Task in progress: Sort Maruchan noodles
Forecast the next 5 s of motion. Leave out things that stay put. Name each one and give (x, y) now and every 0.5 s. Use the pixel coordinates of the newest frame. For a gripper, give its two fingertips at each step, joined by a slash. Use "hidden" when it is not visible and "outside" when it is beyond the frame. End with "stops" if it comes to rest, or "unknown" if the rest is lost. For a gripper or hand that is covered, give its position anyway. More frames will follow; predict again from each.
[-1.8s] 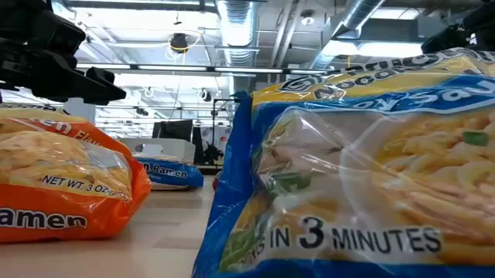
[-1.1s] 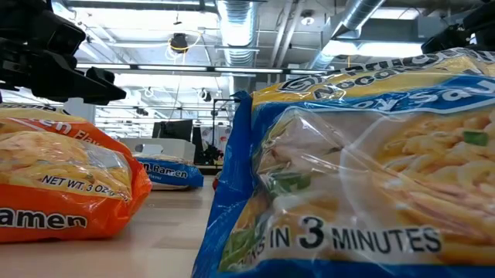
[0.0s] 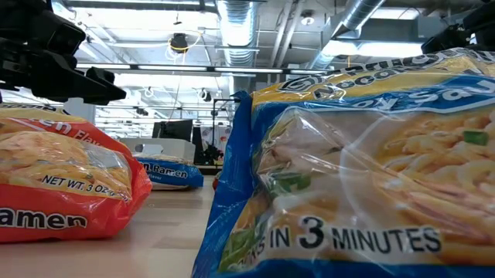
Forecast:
robot's left gripper: (122, 95)/(104, 91) (122, 95)/(104, 90) (122, 95)/(104, 90) (122, 95)/(104, 91) (119, 105)/(116, 81) (123, 105)/(121, 81) (124, 105)/(124, 82) (131, 83)/(133, 59) (137, 26)/(134, 2) outside outside
robot's right gripper: (384, 101)/(378, 105) (384, 101)/(378, 105) (384, 101)/(378, 105) (384, 101)/(378, 105) (384, 101)/(378, 105) (385, 102)/(378, 105) (382, 90)/(377, 101) (379, 78)/(377, 96) (383, 14)/(376, 33) outside outside

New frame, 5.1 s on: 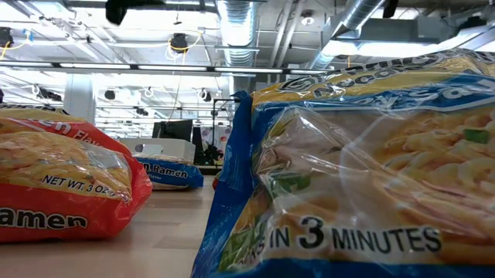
blue soy sauce ramen packet: (162, 172) (162, 172) (162, 172) (162, 172) (162, 172) (162, 172) (163, 170) (165, 168) (167, 165) (170, 147) (174, 126)
robot's left gripper: (166, 7)/outside (158, 71)/(169, 53) (139, 120)/(156, 108) (125, 149)/(143, 140) (123, 156)/(142, 149) (118, 154)/(137, 147) (120, 159)/(139, 150) (120, 174)/(138, 167) (133, 169)/(135, 168) (152, 144)/(152, 144) (170, 102)/(170, 102)
robot's right gripper: outside outside outside outside outside outside outside/(340, 0) stops

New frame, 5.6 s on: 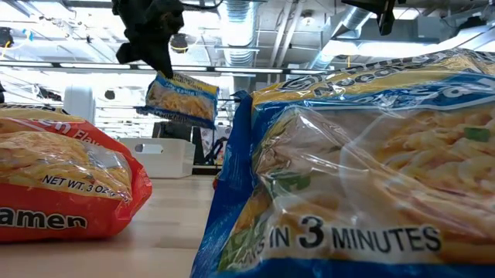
blue soy sauce ramen packet: (179, 100) (166, 100) (162, 110) (166, 128) (169, 142) (166, 148) (162, 157) stops
robot's left gripper: (170, 76)/(170, 76) (157, 81)/(157, 81) (156, 92)/(156, 92) (161, 110)/(161, 110) (167, 123)/(167, 123) (171, 122)/(171, 122) (168, 123)/(171, 123) (187, 92)/(188, 88) (190, 10)/(190, 4) outside outside
robot's right gripper: outside/(340, 1) outside/(340, 1) outside/(340, 1) outside/(340, 1) outside/(340, 0) outside/(340, 0) outside/(340, 0) outside outside/(317, 5) (291, 14)/(296, 40) (276, 67)/(285, 91)

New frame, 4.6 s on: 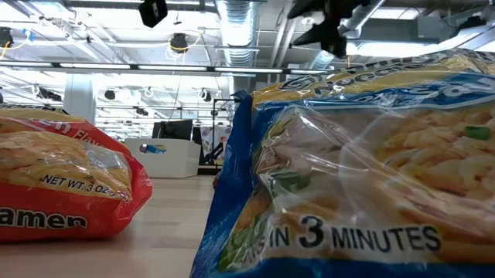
dark red ramen packet: (258, 176) (255, 175) (253, 175) (251, 174) (252, 171) (251, 156) (242, 114) (248, 91) (254, 91) hidden hidden
robot's left gripper: outside outside (177, 1)/outside (177, 7)/(176, 0) (177, 7)/(177, 0) (177, 7)/(177, 0) (178, 11)/(178, 5) (180, 19)/(180, 13) (180, 29)/(181, 25) stops
robot's right gripper: (286, 20)/(292, 48) (278, 81)/(288, 105) (280, 123)/(290, 143) (290, 158)/(300, 174) (297, 168)/(302, 176) (292, 152)/(292, 152) (267, 100)/(267, 100) (265, 89)/(265, 89) (264, 91)/(264, 91) (265, 119)/(265, 119) (264, 130)/(264, 130)

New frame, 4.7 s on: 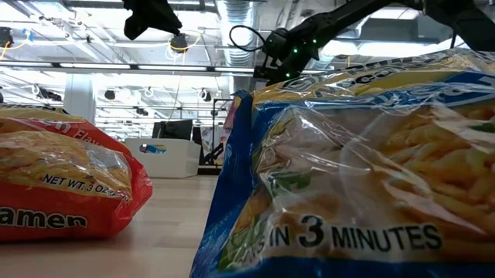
robot's left gripper: (179, 33)/(181, 29) (179, 33)/(181, 28) (175, 37)/(176, 33) (175, 37)/(177, 33) (175, 37)/(177, 33) (173, 39)/(174, 35) (170, 41)/(172, 37) (171, 56)/(178, 43) (123, 58)/(127, 40) (71, 71)/(70, 50) (83, 62)/(73, 28)
robot's right gripper: (259, 116)/(259, 116) (264, 134)/(264, 134) (267, 133)/(267, 132) (276, 136)/(275, 134) (276, 136)/(275, 134) (277, 125)/(277, 121) (282, 85)/(285, 83) (300, 42)/(304, 42) (309, 18)/(315, 19) (302, 8)/(309, 12) outside/(299, 5)

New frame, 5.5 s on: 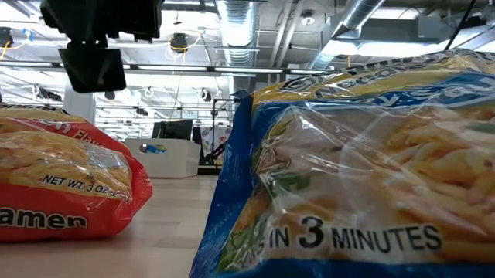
orange chicken ramen packet: (59, 175) (59, 175) (57, 177) (57, 179) (73, 147) (97, 99) (155, 55) (184, 39) (192, 39) (203, 29) (210, 17)
robot's left gripper: (90, 79)/(80, 40) (58, 121)/(41, 76) (24, 153)/outside (25, 154)/(1, 120) (27, 140)/(26, 139) (91, 74)/(91, 74) (155, 28)/(155, 28) (169, 24)/(169, 24) (176, 23)/(176, 23) (190, 18)/(190, 18) outside
robot's right gripper: outside/(302, 1) outside outside outside outside outside outside outside/(251, 2) outside/(228, 11) outside/(221, 20) outside/(222, 22)

